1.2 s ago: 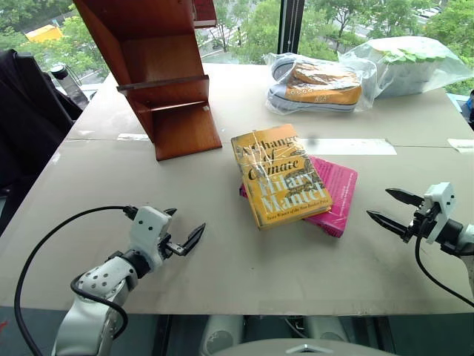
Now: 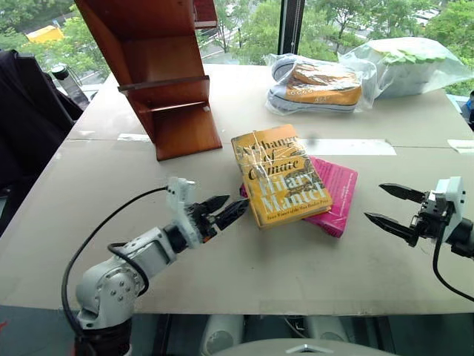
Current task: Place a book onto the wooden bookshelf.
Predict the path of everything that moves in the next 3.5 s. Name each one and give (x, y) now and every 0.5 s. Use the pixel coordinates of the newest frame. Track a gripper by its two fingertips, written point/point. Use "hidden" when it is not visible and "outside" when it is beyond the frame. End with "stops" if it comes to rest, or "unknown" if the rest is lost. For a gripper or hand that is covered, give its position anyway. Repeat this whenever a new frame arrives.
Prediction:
yellow book: (281, 176) (281, 176) (285, 130) (268, 43) (211, 19) (198, 35) (186, 51) (182, 62)
left gripper: (230, 196)/(250, 200) (254, 202)/(266, 199) (265, 171)/(273, 166) (237, 84)/(240, 76) (169, 34)/(167, 20) (159, 47)/(157, 33) (150, 60)/(147, 46) (139, 81)/(133, 44)
right gripper: (378, 185)/(364, 213) (375, 185)/(360, 218) (374, 177)/(358, 211) (372, 140)/(353, 171) (363, 96)/(341, 123) (359, 95)/(336, 120) (355, 95)/(332, 118) (354, 94)/(330, 116)

